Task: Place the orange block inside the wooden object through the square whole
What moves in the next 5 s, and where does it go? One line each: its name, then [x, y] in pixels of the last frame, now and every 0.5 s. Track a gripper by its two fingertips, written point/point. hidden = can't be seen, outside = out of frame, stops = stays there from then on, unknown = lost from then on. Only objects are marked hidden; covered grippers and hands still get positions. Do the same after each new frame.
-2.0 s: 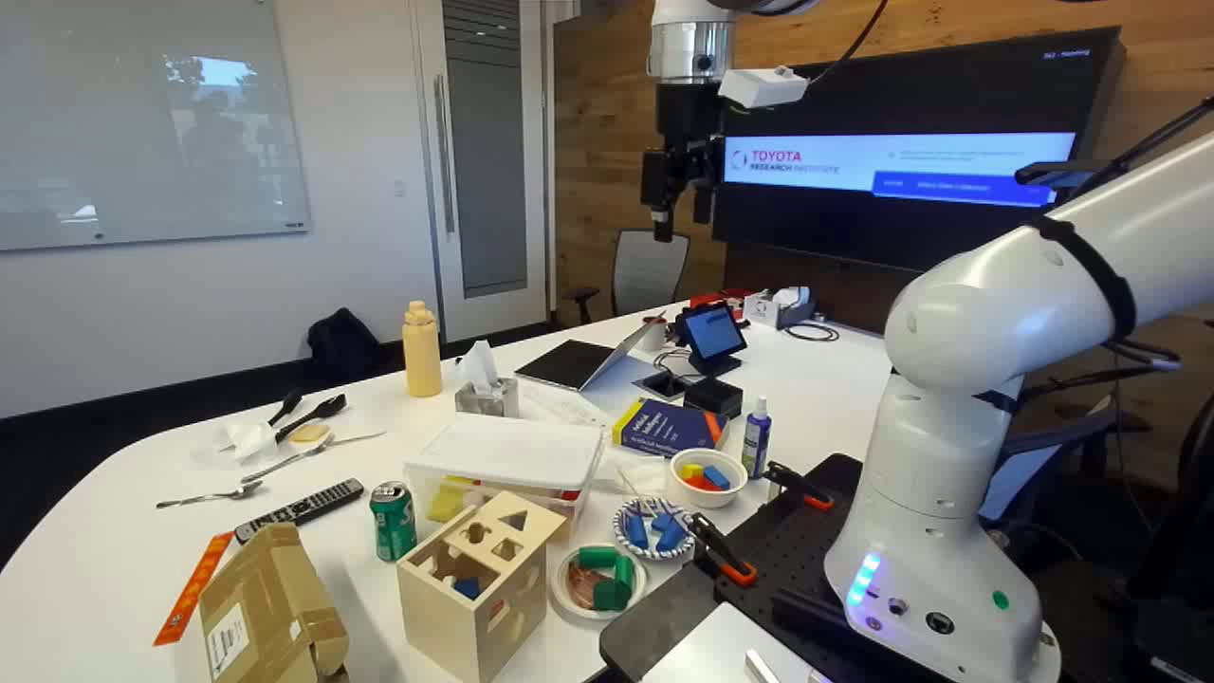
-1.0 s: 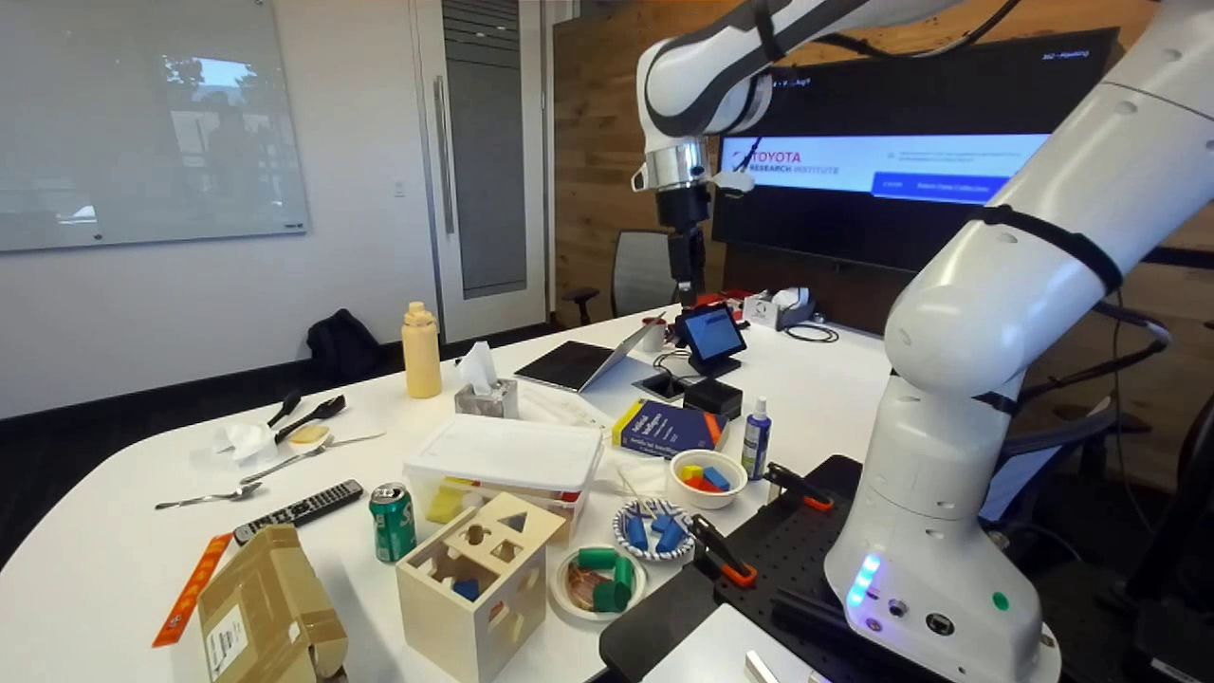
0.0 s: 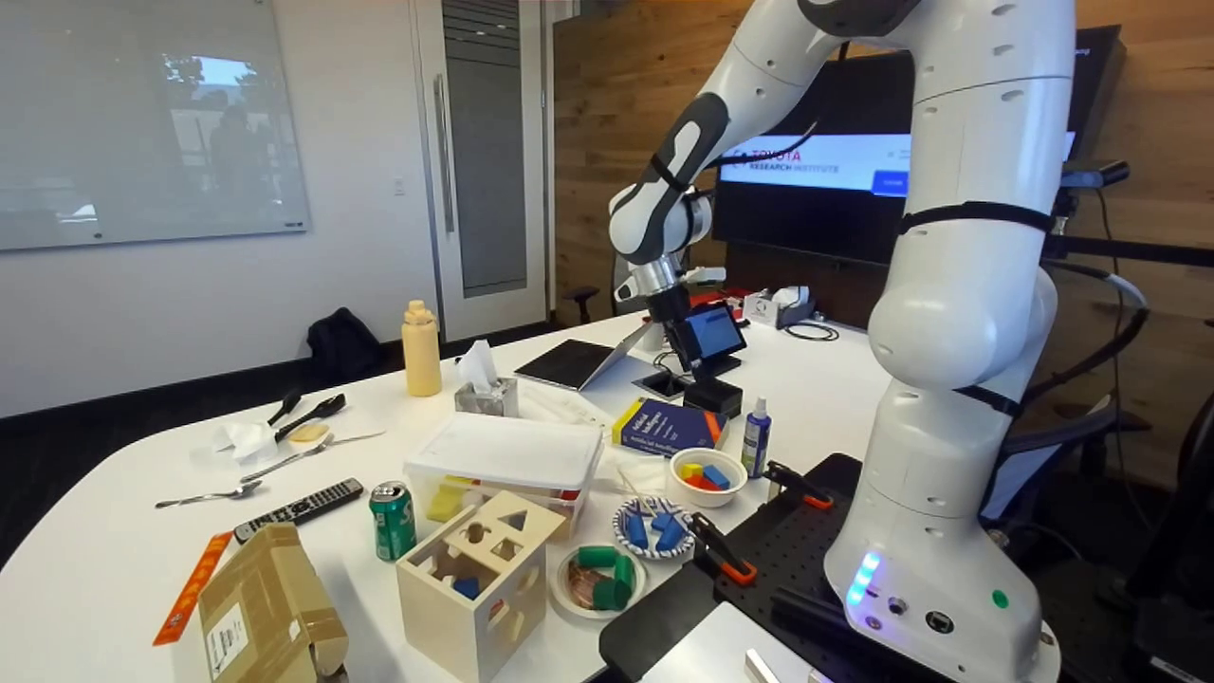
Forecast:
gripper: [688, 371]/[700, 379] [693, 398]/[705, 407] [697, 421]/[711, 429] [694, 452]/[710, 459] [691, 464]/[707, 472] [690, 470]/[706, 478] [692, 475]/[708, 482] [695, 477]/[711, 484] [700, 480]/[713, 486] stops

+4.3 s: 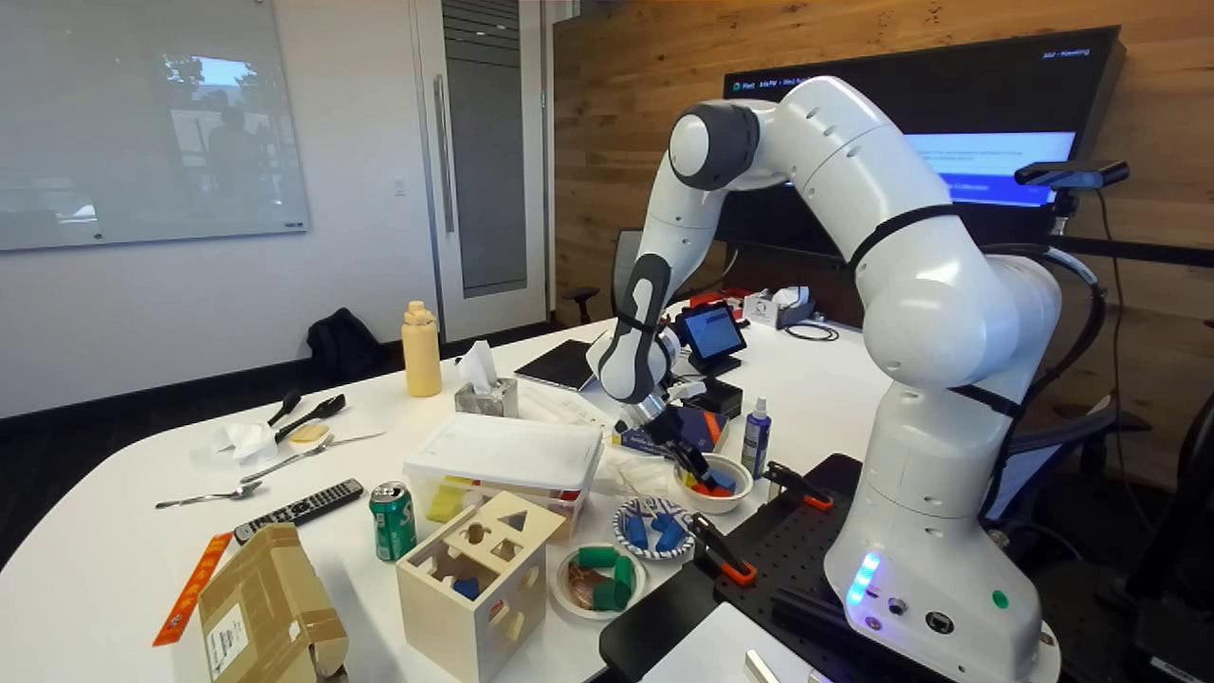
orange block: [708, 486] [703, 468] [699, 450] [687, 432] [637, 435] [587, 451] [545, 477] [523, 502] [518, 517] [514, 521] [509, 524]
gripper: [706, 484]/[713, 487] [706, 484]/[713, 487] [699, 459]/[706, 462] [679, 422]/[686, 424] [632, 425]/[641, 428] [574, 436]/[586, 441] [533, 461]/[544, 466] [515, 486]/[528, 491] [510, 501]/[526, 505] [508, 504]/[523, 508] [502, 506]/[517, 510]

